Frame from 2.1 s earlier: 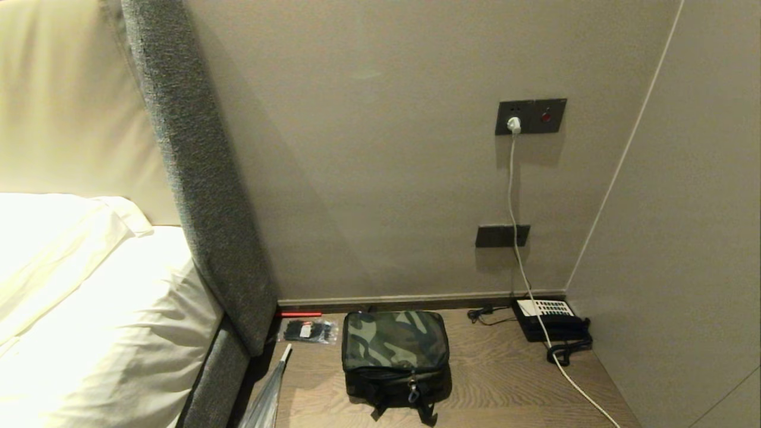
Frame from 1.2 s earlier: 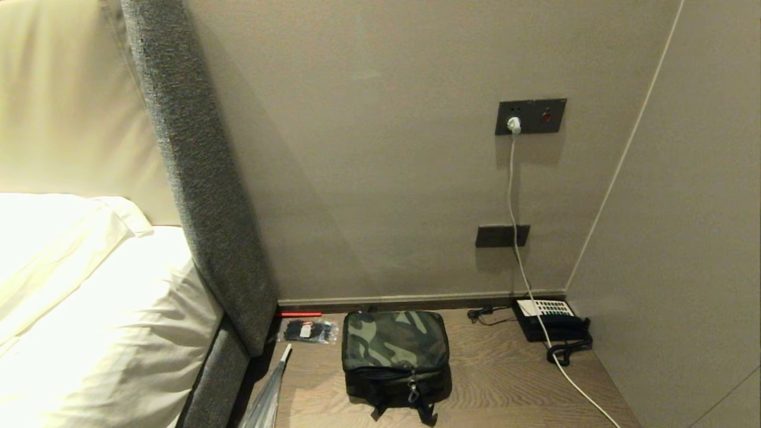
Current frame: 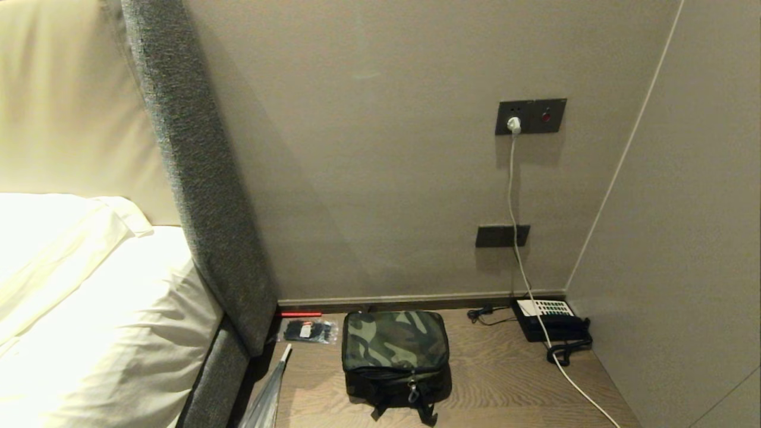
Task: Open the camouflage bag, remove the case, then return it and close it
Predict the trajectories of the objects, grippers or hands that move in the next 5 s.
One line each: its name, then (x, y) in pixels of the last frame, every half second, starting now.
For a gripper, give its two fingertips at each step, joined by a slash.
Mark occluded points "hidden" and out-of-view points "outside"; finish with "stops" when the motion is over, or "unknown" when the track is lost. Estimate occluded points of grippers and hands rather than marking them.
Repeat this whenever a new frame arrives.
camouflage bag: (396, 358) (396, 358) (396, 358) (396, 358) (396, 354) (396, 340) (395, 322) (395, 305) (395, 288) (395, 271) (395, 254)
zipper pull with light blue clip: (414, 392) (414, 392) (414, 392) (414, 392) (413, 389) (413, 375) (413, 359) (413, 343) (414, 327) (415, 313) (416, 298)

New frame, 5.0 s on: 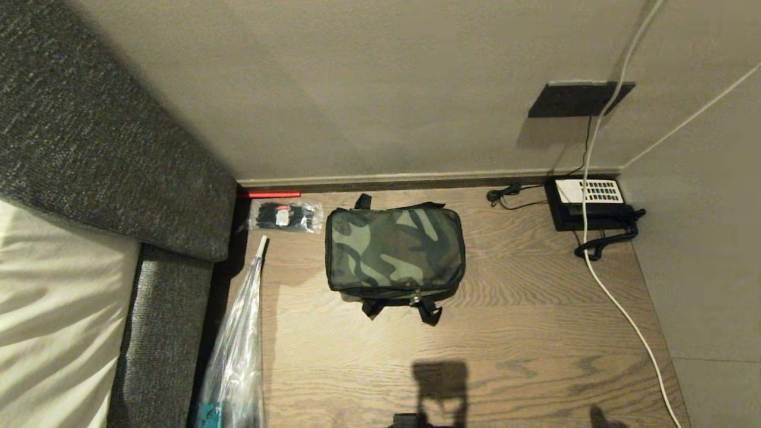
camouflage bag: (395, 254) (396, 239) (396, 224) (396, 218) stops
zipper pull with light blue clip: (416, 298) (418, 288) (419, 278) stops
robot's right gripper: outside outside outside outside outside outside outside (582, 301)/(583, 301) (479, 274)/(480, 274) (443, 290)/(448, 289) (412, 297)/(442, 289)

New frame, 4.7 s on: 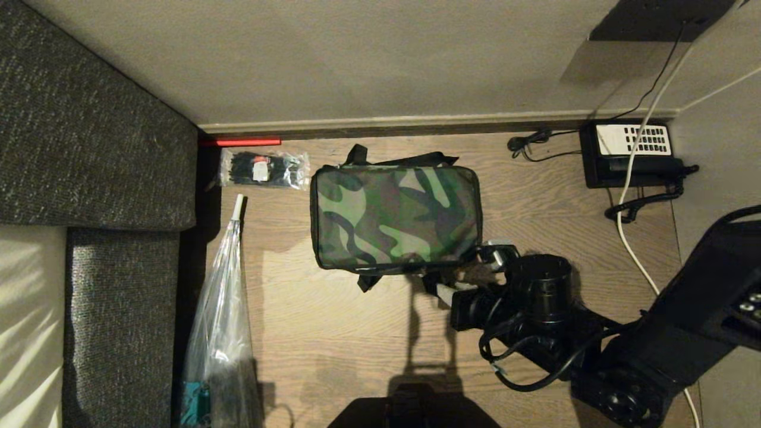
robot's right gripper: (428, 291)/(445, 287) (407, 297)/(441, 288) (393, 295)/(431, 288) (384, 296)/(424, 288) (390, 289)/(430, 279) (389, 284)/(429, 275) (390, 281)/(430, 274) (396, 297)/(435, 286) stops

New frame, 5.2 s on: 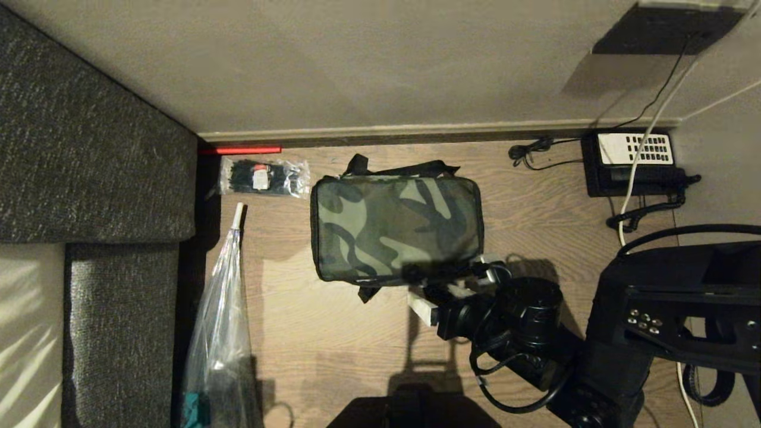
zipper pull with light blue clip: (420, 284) (420, 292) (420, 292) (420, 292) (420, 292) (420, 292) (419, 293) (416, 295) (411, 298) stops
robot's right gripper: (399, 302)/(438, 290) (400, 305)/(439, 292) (389, 333)/(429, 315) (385, 327)/(424, 310) (388, 305)/(427, 291) (388, 306)/(427, 291) (383, 303)/(422, 289) (376, 311)/(415, 298) (379, 318)/(412, 302) (396, 311)/(397, 310) (400, 307)/(400, 307)

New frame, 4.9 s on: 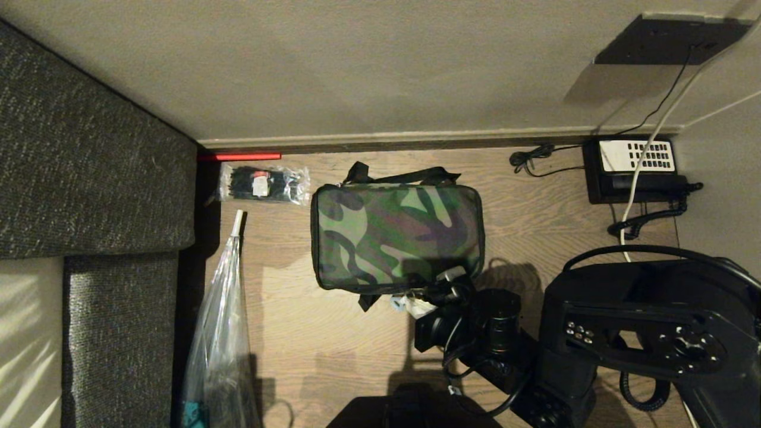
zipper pull with light blue clip: (403, 301) (417, 303) (430, 306) (444, 312) (452, 313) (457, 312) (468, 305) (477, 292) (482, 281) (485, 270) (488, 257)
robot's right gripper: (398, 308)/(399, 308) (415, 307)/(416, 307) (432, 312)/(433, 312) (450, 317)/(451, 317) (462, 313)/(463, 312) (472, 309)/(473, 308) (486, 301)/(487, 300) (500, 288)/(501, 287) (500, 263)/(501, 263) (495, 254)/(496, 254) (491, 237)/(492, 236)

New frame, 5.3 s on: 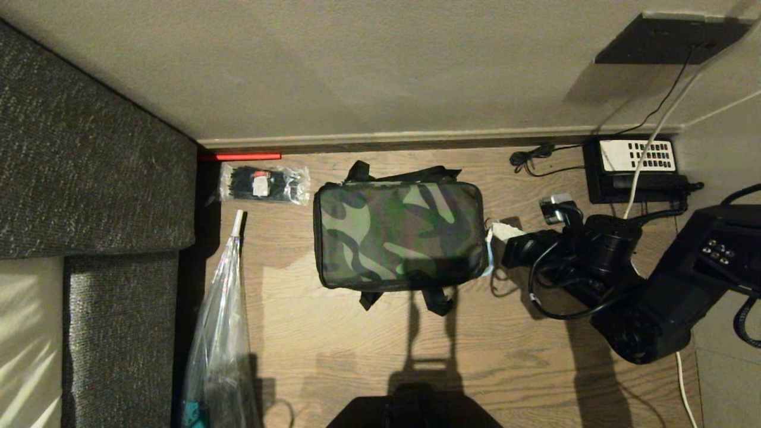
zipper pull with light blue clip: (489, 251) (489, 238) (489, 225) (490, 220) (488, 212) (486, 207) hidden hidden hidden hidden hidden
robot's right gripper: (489, 226)/(489, 226) (485, 208)/(486, 208) (480, 192)/(481, 192) (476, 183)/(476, 183) (476, 174)/(477, 174) (476, 169)/(478, 168) (465, 172)/(489, 168) (471, 208)/(502, 210) (459, 226)/(489, 241) (440, 225)/(470, 243) (436, 221)/(465, 246)

